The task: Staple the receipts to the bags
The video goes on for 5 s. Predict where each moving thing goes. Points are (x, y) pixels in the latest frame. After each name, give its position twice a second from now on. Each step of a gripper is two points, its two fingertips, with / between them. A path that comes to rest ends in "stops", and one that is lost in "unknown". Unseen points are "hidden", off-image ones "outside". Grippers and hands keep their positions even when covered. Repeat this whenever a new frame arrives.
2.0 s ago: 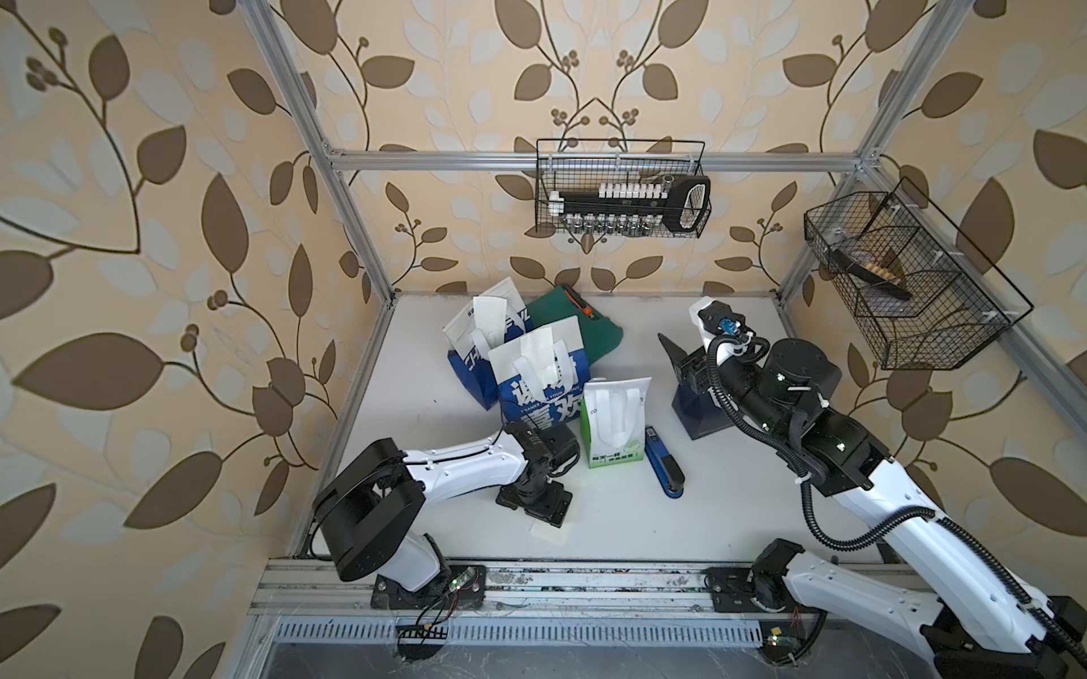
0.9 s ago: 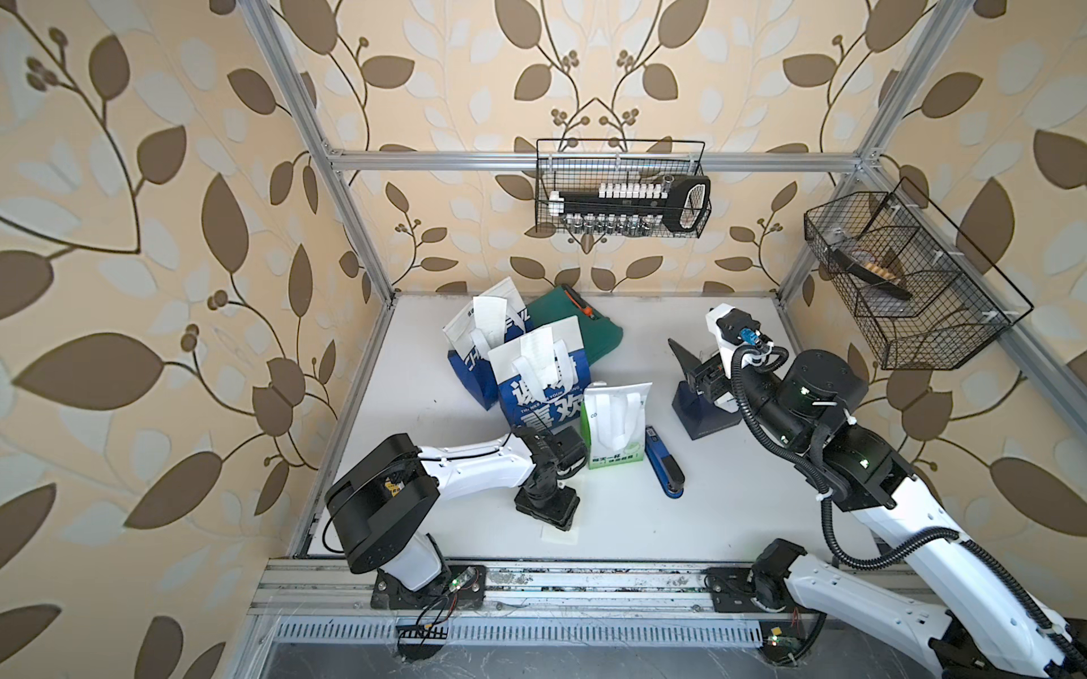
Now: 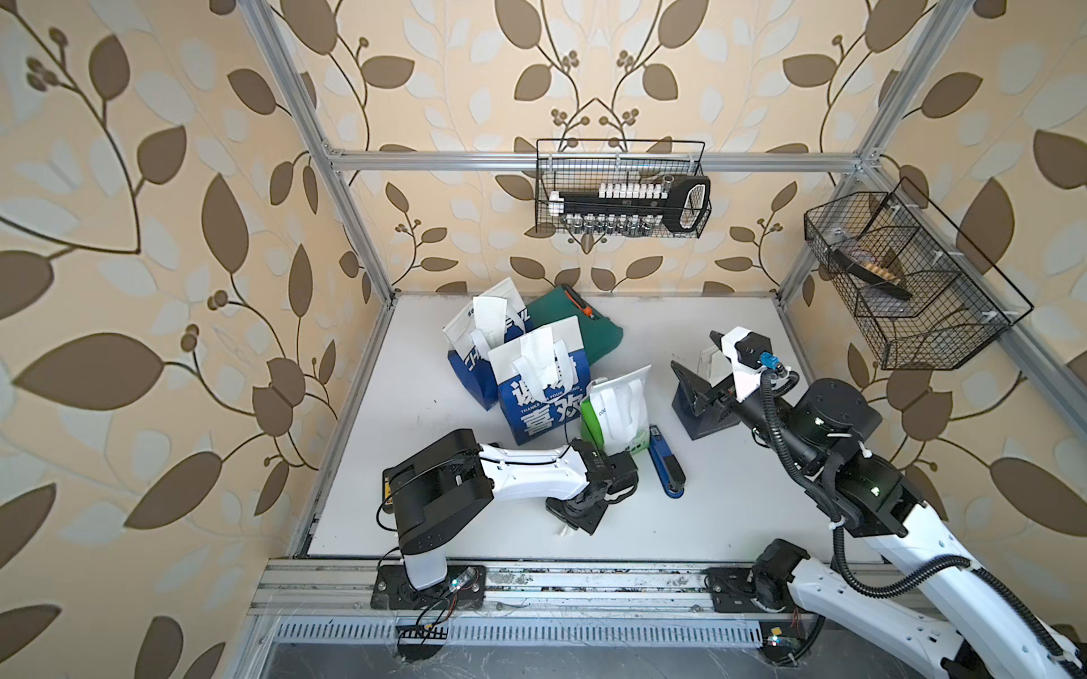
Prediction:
white paper receipt: (571, 514) (554, 492) (579, 417) (587, 404) (587, 390) (586, 373) (585, 498) (584, 530) hidden hidden (574, 482)
robot's left gripper: (569, 518)/(570, 519) (554, 493)/(555, 494) (584, 433)/(585, 434) (595, 417)/(596, 418) (598, 413)/(599, 414) (567, 389)/(590, 400) (564, 379)/(584, 390) (481, 375)/(507, 372) (460, 379)/(486, 372) (459, 380)/(485, 373) (492, 378)/(518, 376)
robot's right gripper: (671, 363)/(706, 337) (654, 364)/(687, 336) (614, 401)/(626, 362) (600, 396)/(615, 362) (594, 387)/(594, 386) (606, 389)/(606, 388) (640, 385)/(641, 384) (596, 528)/(598, 510) (593, 550)/(598, 518) (589, 535)/(589, 534) (584, 491)/(584, 490)

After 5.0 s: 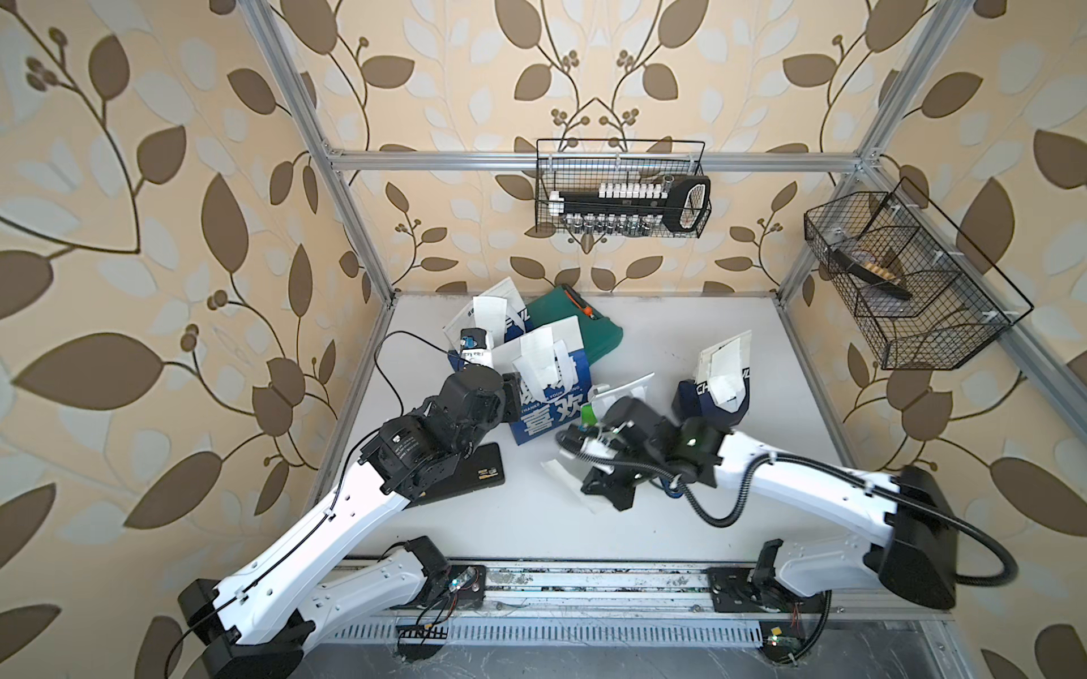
white paper receipt: (574, 482) (606, 450) (613, 441) (614, 431) (607, 418) (621, 416) (621, 410) stops
robot's left gripper: (492, 378)/(518, 376) (538, 367)/(562, 379) (579, 384)/(590, 399) (602, 399)/(609, 414) (600, 402)/(604, 408) (622, 403)/(622, 403) (624, 394)/(624, 394) (617, 387)/(618, 388) stops
robot's right gripper: (584, 491)/(584, 490) (620, 455)/(620, 454) (640, 452)/(639, 451) (627, 433)/(627, 433) (622, 425)/(622, 424) (627, 409)/(628, 409) (644, 420)/(654, 404) (639, 414)/(653, 395) (636, 403)/(652, 385) (634, 377)/(644, 349) (627, 379)/(628, 355)

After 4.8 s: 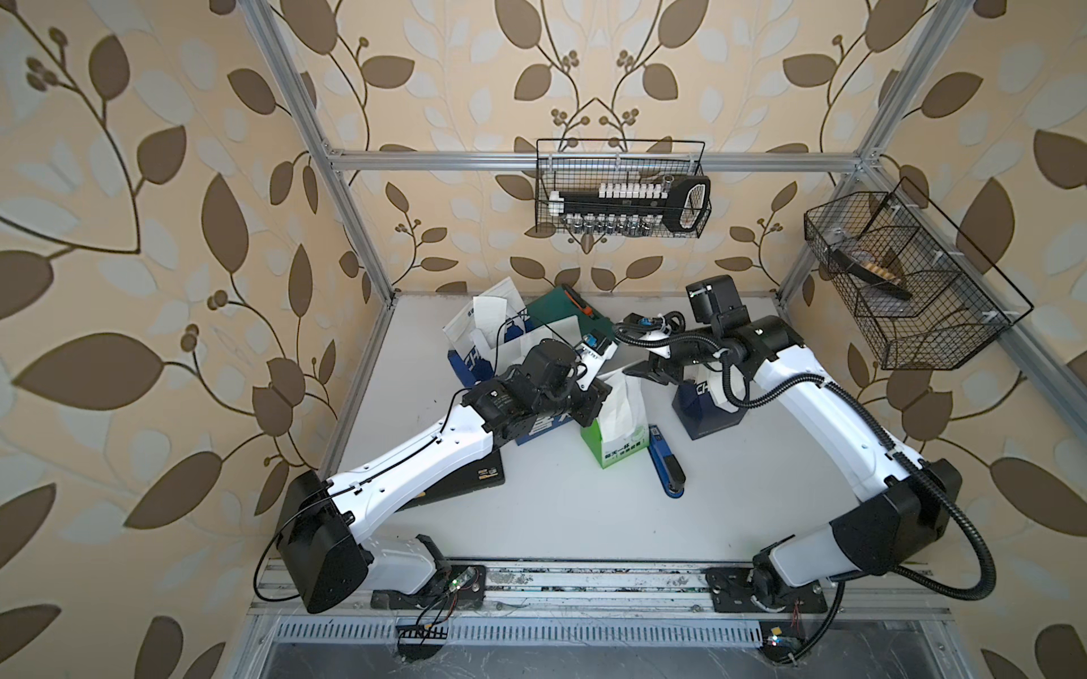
green and white paper bag: (615, 418) (615, 418) (617, 416) (618, 417) (621, 423) (624, 430) (626, 436) (628, 442) (615, 436) (598, 428) (599, 435)
white paper receipt: (617, 407) (618, 407) (615, 406) (616, 407) (617, 415) (618, 424) (618, 426) (619, 428) (607, 421) (593, 416) (593, 423)
robot's left gripper: (609, 390)/(610, 390) (612, 389)/(613, 390) (612, 384)/(613, 385) (604, 376)/(622, 389) (573, 350)/(595, 370) (602, 380)/(618, 407) (614, 382)/(622, 394) (615, 394)/(616, 396) (608, 388)/(609, 389) (581, 389)/(582, 391) (584, 397)/(585, 398)
robot's right gripper: (625, 372)/(628, 346) (627, 388)/(626, 364) (622, 388)/(620, 373) (620, 378)/(620, 377) (624, 388)/(623, 387) (626, 394)/(626, 393) (629, 395)/(629, 394) (628, 392)/(628, 391) (638, 384)/(647, 362) (661, 421)/(682, 418) (647, 450)/(671, 446)

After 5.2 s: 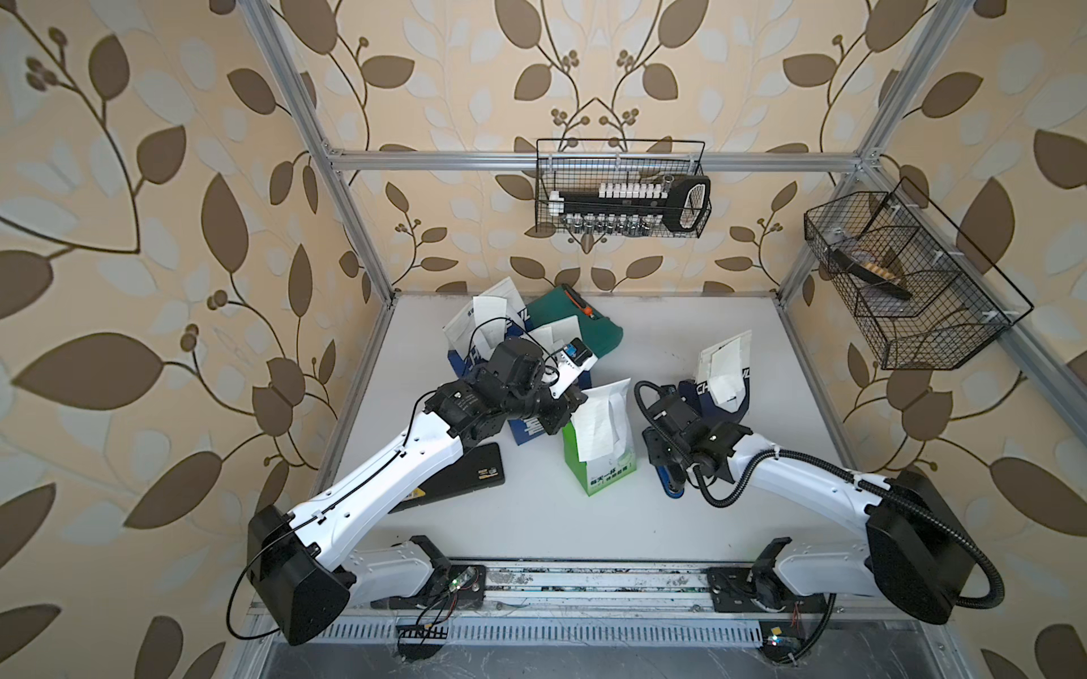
green and white paper bag: (600, 438) (602, 441) (606, 440) (622, 434) (634, 429) stops
white paper receipt: (593, 426) (595, 429) (597, 428) (612, 419) (623, 411) (625, 406) stops
blue stapler: (664, 462) (659, 464) (673, 404) (673, 320) (630, 325) (618, 326) stops
robot's left gripper: (584, 398)/(585, 399) (586, 399)/(587, 401) (588, 400)/(589, 401) (600, 389)/(601, 390) (607, 383)/(608, 384) stops
robot's right gripper: (650, 443)/(674, 441) (649, 453)/(662, 453) (665, 415)/(675, 415) (662, 310)/(673, 311) (624, 318)/(633, 317) (616, 321)/(626, 320) (621, 303)/(631, 303) (611, 319)/(621, 318) stops

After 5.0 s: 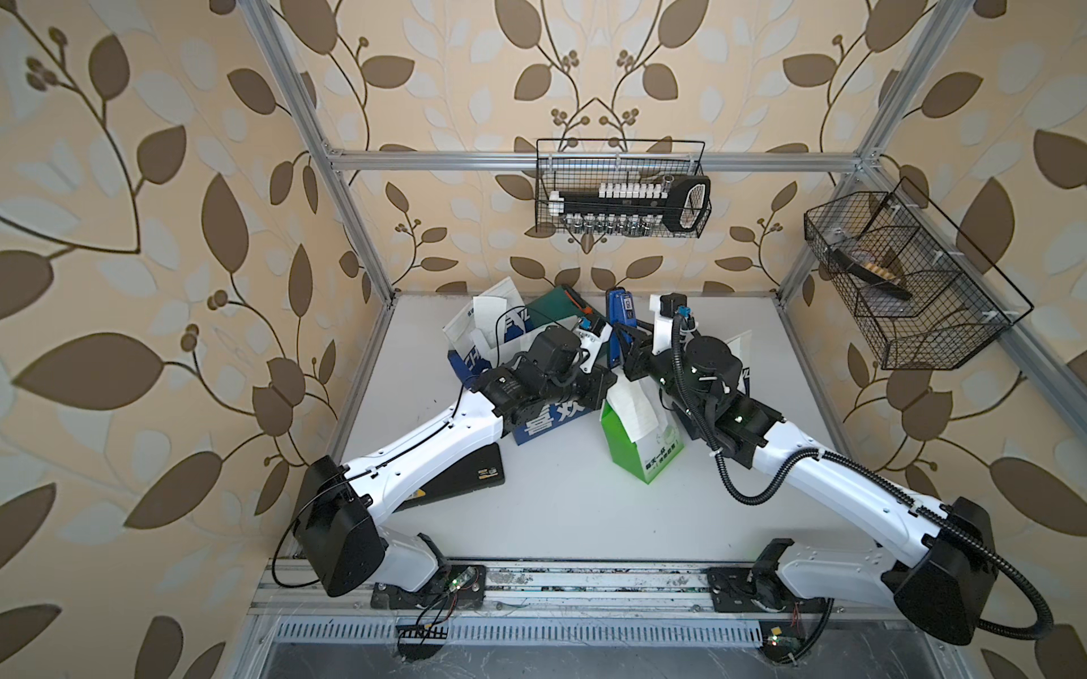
green and white paper bag: (640, 426) (649, 429) (655, 431) (656, 429) (639, 431) (626, 438) (614, 443) (613, 445) (615, 450) (618, 451) (625, 455)
white paper receipt: (632, 407) (639, 407) (643, 409) (643, 411) (632, 421) (623, 429) stops
blue stapler: (620, 328) (623, 326) (632, 333) (633, 354) (638, 388) (641, 408) (643, 425) (641, 422) (643, 416) (646, 417) (650, 423)
robot's left gripper: (612, 377)/(614, 378) (617, 375)/(618, 376) (621, 378)/(622, 378) (622, 379)/(623, 380) (624, 399)/(624, 401) (619, 419)/(619, 420) (612, 408)/(612, 410) stops
robot's right gripper: (616, 325)/(626, 322) (619, 324)/(629, 320) (627, 331)/(637, 328) (623, 348)/(633, 344) (617, 365)/(640, 344) (673, 366)/(687, 328) (671, 417)/(673, 378) (670, 407)/(673, 368) (679, 375)/(691, 334) (673, 421)/(676, 385) (659, 445)/(649, 407)

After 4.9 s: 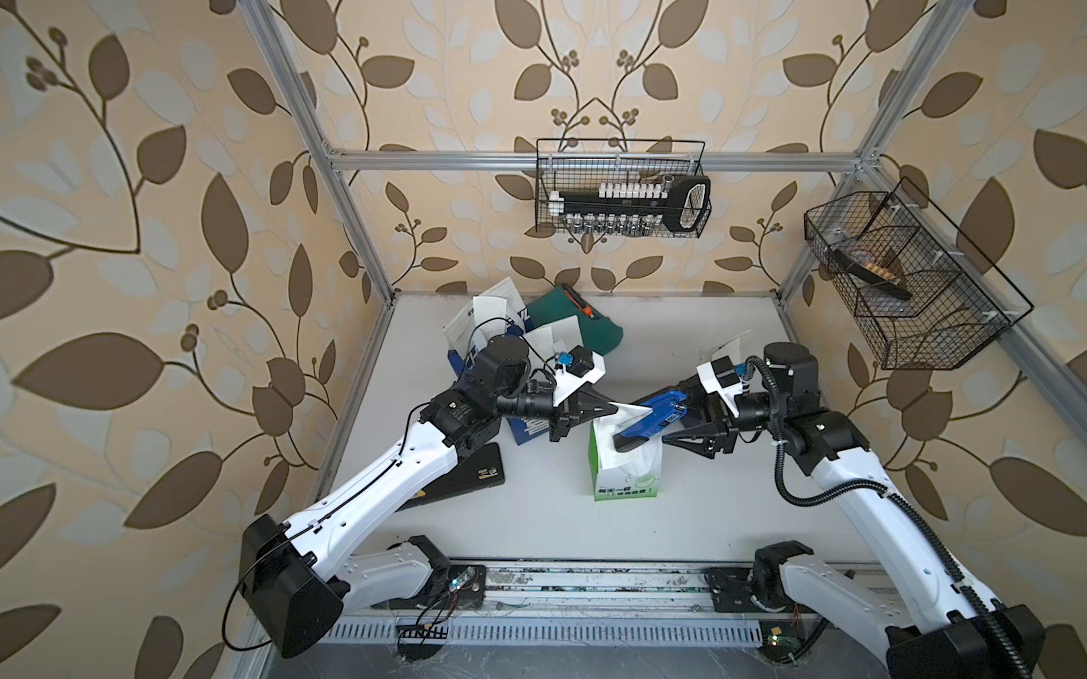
green and white paper bag: (625, 453) (624, 463) (623, 463) (622, 448) (622, 437) (627, 443) (614, 446) (614, 445) (617, 433) (615, 429) (620, 445)
white paper receipt: (620, 436) (620, 440) (620, 436) (621, 423) (622, 412) (624, 410) (617, 417) (617, 416) (614, 403) (617, 413) (623, 440)
blue stapler: (650, 419) (648, 425) (642, 412) (637, 392) (635, 377) (640, 378) (653, 367) (669, 394) (683, 397) stops
robot's left gripper: (616, 406)/(616, 408) (617, 410)/(617, 411) (616, 408)/(616, 410) (610, 391)/(611, 392) (610, 382)/(611, 383) (610, 375)/(611, 376) (607, 384)/(608, 385) (603, 387)/(604, 388) (594, 374)/(595, 375) (595, 369)/(617, 397) (540, 354)/(584, 383)
robot's right gripper: (663, 437)/(655, 401) (642, 452)/(630, 418) (628, 427)/(624, 412) (623, 398)/(631, 369) (629, 370)/(633, 364) (639, 365)/(644, 360) (654, 343)/(662, 339) (672, 314)/(680, 311) (659, 345)/(668, 340) (664, 343)/(676, 336) (695, 339)/(746, 322)

